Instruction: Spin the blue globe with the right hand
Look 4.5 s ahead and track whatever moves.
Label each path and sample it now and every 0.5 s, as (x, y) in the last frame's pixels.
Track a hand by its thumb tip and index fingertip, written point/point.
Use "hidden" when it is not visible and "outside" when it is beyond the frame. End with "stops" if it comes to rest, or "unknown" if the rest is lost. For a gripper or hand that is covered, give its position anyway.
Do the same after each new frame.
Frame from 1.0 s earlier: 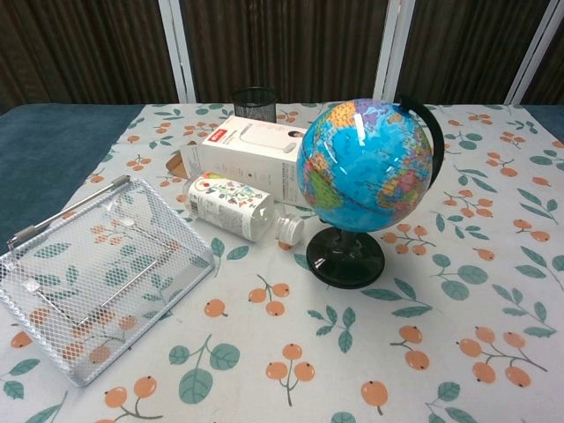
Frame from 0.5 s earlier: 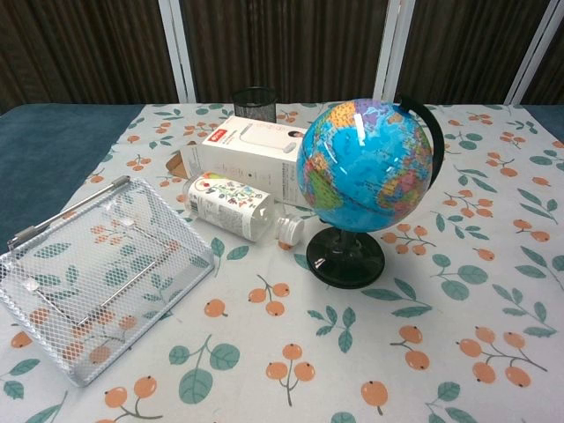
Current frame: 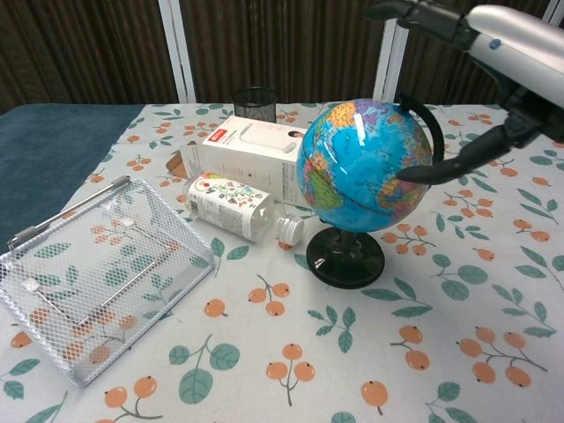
right robot hand: (397, 175)/(365, 14) (376, 169)/(352, 16) (412, 172)/(390, 35) (439, 180)/(418, 50) (451, 189)/(424, 36) (386, 175)/(361, 22) (389, 175)/(367, 31) (413, 179)/(392, 49) (456, 187)/(435, 62) outside

